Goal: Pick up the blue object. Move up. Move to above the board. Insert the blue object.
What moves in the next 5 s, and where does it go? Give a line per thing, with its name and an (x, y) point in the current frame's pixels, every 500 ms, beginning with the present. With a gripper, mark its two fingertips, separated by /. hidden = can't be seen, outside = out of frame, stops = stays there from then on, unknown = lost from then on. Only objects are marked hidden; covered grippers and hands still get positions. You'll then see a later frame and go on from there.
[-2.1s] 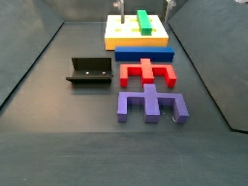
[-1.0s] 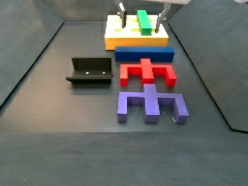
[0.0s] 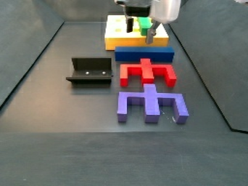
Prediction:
gripper: (129, 32)/(147, 42) (133, 31)/(142, 43) (135, 39)/(139, 52) (145, 44)/(147, 57) (155, 44)/(157, 56) (157, 47)/(159, 60) (157, 49)/(160, 62) (154, 49)/(157, 62) (154, 50)/(157, 63) (155, 53)/(156, 59) (155, 53)/(156, 59)

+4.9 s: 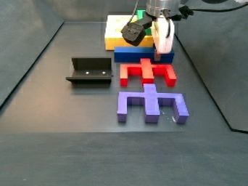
blue rectangular bar: (144, 55) (147, 56) (146, 53) (151, 25) hidden hidden hidden hidden hidden hidden hidden
gripper: (154, 53)/(156, 59) (157, 54)/(159, 59) (157, 52)/(158, 57) (159, 37)/(161, 43) outside outside outside outside outside outside outside

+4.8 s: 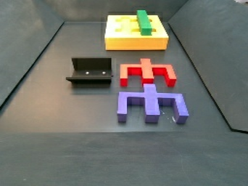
blue rectangular bar: hidden hidden hidden (126, 4) (123, 12) (124, 16) (125, 20) (126, 21) stops
gripper: outside outside outside outside (117, 9)/(126, 10) (119, 15)/(127, 16) (119, 17)/(128, 17) (119, 17)/(128, 17) (120, 17)/(128, 17) (121, 18)/(129, 18) (121, 19)/(129, 19)

